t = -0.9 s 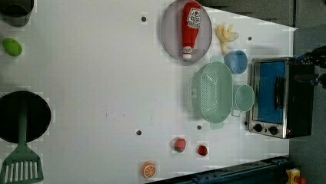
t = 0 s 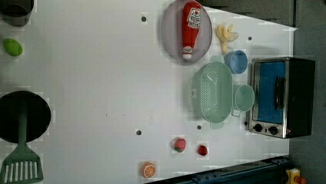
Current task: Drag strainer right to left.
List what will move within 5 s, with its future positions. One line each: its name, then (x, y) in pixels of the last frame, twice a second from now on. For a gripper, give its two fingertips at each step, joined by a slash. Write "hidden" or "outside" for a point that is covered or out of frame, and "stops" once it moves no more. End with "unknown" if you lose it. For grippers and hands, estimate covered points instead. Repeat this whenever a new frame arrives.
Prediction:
green oval strainer: (212, 93) (212, 93) (212, 93) (215, 97) (213, 96) (206, 97) (195, 97) (179, 100) (163, 99) (149, 98) (137, 101)
black robot gripper: outside (245, 100)/(244, 102) (227, 90)/(231, 108) (210, 96)/(214, 116) (201, 94)/(204, 115) (193, 92)/(193, 115) (182, 91)/(180, 114) (163, 93)/(162, 117) (146, 91)/(145, 117) (130, 91)/(129, 118) (116, 94)/(118, 120)

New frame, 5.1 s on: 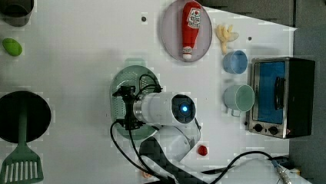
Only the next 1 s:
green oval strainer: (134, 102) (129, 102) (127, 102)
black robot gripper: (113, 95)/(115, 121) (109, 93)/(114, 119) (135, 87)/(146, 112)

